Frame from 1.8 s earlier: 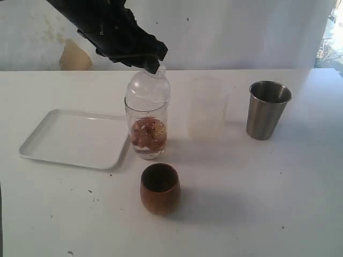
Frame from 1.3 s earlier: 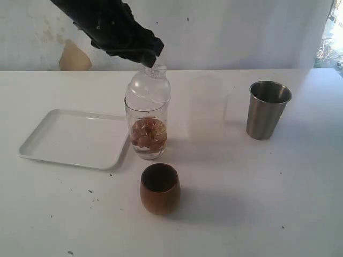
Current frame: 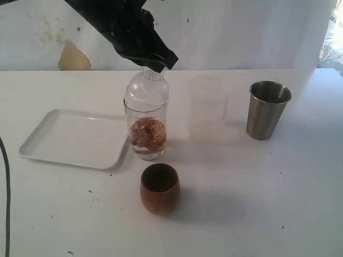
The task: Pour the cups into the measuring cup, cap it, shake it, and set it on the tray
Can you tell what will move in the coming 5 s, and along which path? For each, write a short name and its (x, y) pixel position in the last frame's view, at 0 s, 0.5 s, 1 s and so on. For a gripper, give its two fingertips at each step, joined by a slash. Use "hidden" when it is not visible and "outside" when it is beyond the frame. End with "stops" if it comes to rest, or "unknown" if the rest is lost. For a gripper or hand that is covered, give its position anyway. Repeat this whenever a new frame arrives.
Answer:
clear domed shaker lid: (148, 88) (146, 91) (145, 91) (146, 91) (146, 91) (146, 91) (146, 92) (146, 91) (147, 91) (154, 85) (154, 80)
robot's left gripper: (162, 70)/(162, 70) (156, 71)/(156, 71) (154, 73)/(154, 73) (154, 67)/(154, 67) (155, 53)/(155, 53) (146, 65)/(146, 65) (145, 68)/(145, 68) (134, 48)/(163, 67) (146, 71)/(162, 83) (150, 65)/(166, 76) (151, 63)/(167, 74)

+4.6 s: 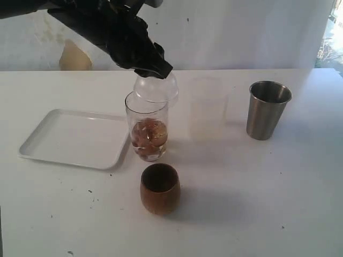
clear domed shaker lid: (156, 82) (153, 80) (143, 86) (143, 86) (143, 86) (143, 87) (147, 86) (145, 80) (147, 78) (151, 85) (148, 86)
robot's left gripper: (152, 64)/(168, 74) (149, 59)/(165, 70) (138, 68)/(155, 78) (138, 66)/(156, 76) (139, 69)/(158, 78) (136, 68)/(154, 77) (137, 67)/(156, 76) (137, 61)/(156, 70) (137, 53)/(156, 62) (143, 68)/(161, 78) (139, 65)/(158, 76)

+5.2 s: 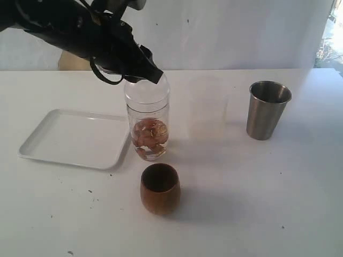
robot's left gripper: (139, 64)/(157, 75) (142, 72)/(160, 82) (142, 72)/(160, 82) (140, 54)/(166, 68) (148, 68)/(148, 68) (147, 75)/(147, 75) (150, 61)/(150, 61) (158, 55)/(159, 56) (161, 69)/(161, 69) (156, 56)/(157, 56) (158, 72)/(158, 73)

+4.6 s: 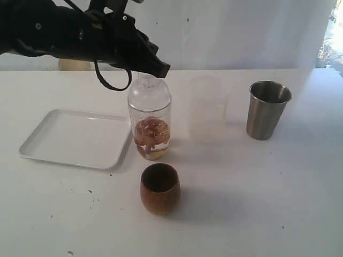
robot's left gripper: (156, 52)/(156, 52) (158, 74)/(158, 74) (154, 54)/(155, 55) (123, 2)/(170, 33) (105, 58)/(152, 82) (114, 100)/(156, 123) (124, 112)/(162, 132) (139, 108)/(175, 128) (144, 105)/(180, 124) stops

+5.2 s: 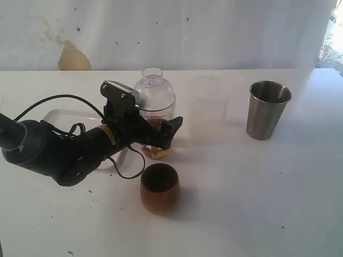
clear domed shaker lid: (153, 90) (154, 89) (138, 68) (123, 47) (107, 26) (120, 37) (133, 43) (149, 49) (161, 57) (173, 65) (183, 64)
clear measuring shaker cup: (154, 127) (155, 127) (142, 112) (130, 98) (117, 83) (125, 94) (136, 99) (139, 96) (137, 87) (134, 76) (141, 70)
robot's left gripper: (146, 104)/(181, 122) (149, 106)/(179, 120) (144, 49)/(180, 59) (135, 62)/(169, 85) (113, 54)/(147, 69) (102, 59)/(137, 71) (122, 65)/(157, 81) (131, 67)/(164, 85) (149, 56)/(169, 85) (152, 53)/(159, 89) (158, 48)/(162, 85)

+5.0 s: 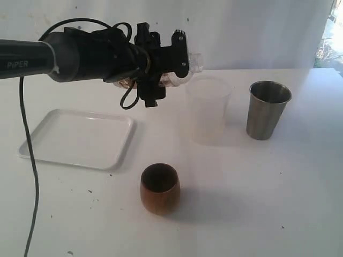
clear domed shaker lid: (183, 64) (188, 49) (194, 51) (195, 52) (189, 67) (182, 59) (183, 59) (185, 60) (188, 61) (192, 62) (193, 63)
clear measuring shaker cup: (141, 70) (145, 49) (151, 44) (153, 39) (149, 49) (144, 36) (144, 35) (145, 34) (148, 34) (153, 33) (154, 33)
robot's left gripper: (158, 48)/(162, 85) (165, 27)/(165, 66) (176, 24)/(170, 63) (177, 22)/(167, 60) (174, 34)/(160, 69) (170, 23)/(154, 57) (173, 22)/(157, 56) (171, 21)/(154, 55) (176, 22)/(158, 55) (183, 23)/(163, 56) (183, 23)/(162, 55)

